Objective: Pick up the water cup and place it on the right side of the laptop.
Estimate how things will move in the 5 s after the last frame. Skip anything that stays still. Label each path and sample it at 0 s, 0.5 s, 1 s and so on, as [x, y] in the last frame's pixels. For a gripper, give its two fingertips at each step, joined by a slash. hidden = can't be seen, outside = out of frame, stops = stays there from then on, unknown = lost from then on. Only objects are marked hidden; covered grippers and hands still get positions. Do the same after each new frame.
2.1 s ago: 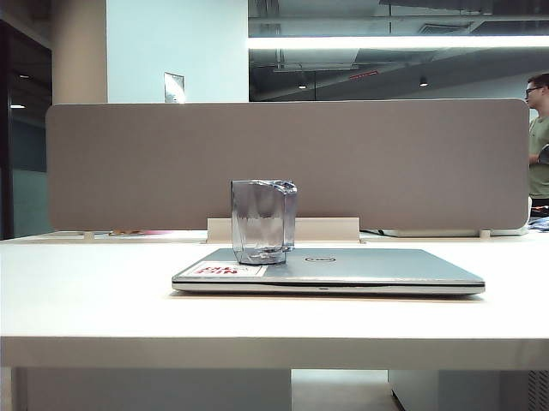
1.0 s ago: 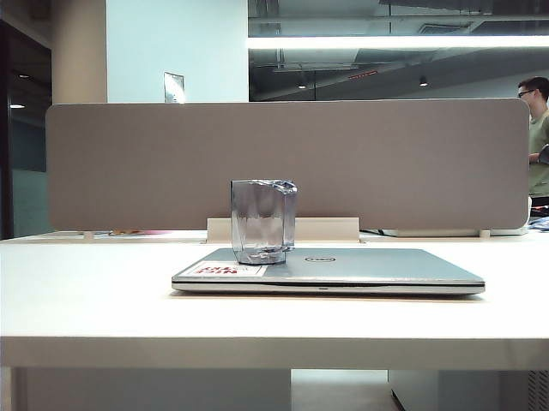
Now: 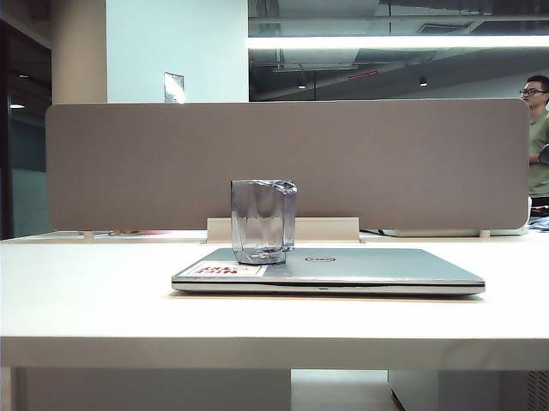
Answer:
robot's right gripper: outside [523, 56]/[524, 57] [410, 146]/[411, 146] [336, 170]/[337, 170] [266, 179]/[267, 179] [266, 197]/[267, 197] [289, 197]/[290, 197] [315, 194]/[316, 194] [325, 197]/[326, 197] [322, 223]/[341, 225] [308, 231]/[329, 233]

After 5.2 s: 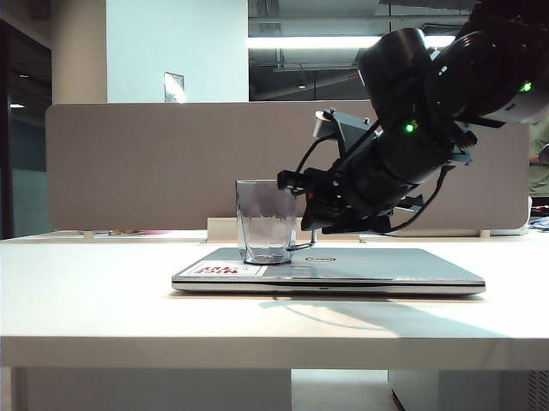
clear glass cup with handle: [269, 221] [269, 221] [270, 221] [273, 221] [276, 222] [297, 198] [345, 165] [463, 168] [510, 193] [525, 215] [519, 235]
robot's right gripper: [305, 225]/[326, 228] [304, 217]/[323, 220] [308, 217]/[326, 220] [305, 222]/[323, 225] [312, 219]/[318, 220] [318, 200]/[320, 200] [383, 160]/[385, 160] [515, 164]/[517, 164] outside outside outside

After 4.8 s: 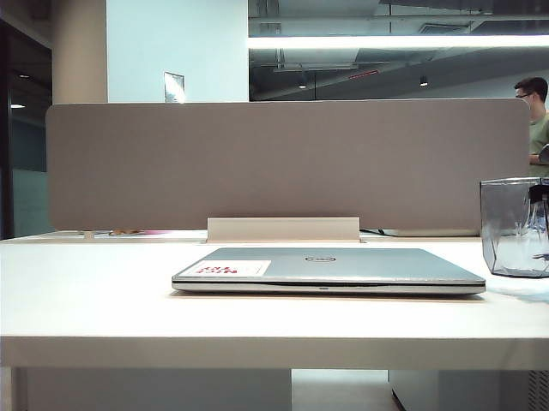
clear glass cup with handle: [522, 227] [516, 243] [511, 244] stops

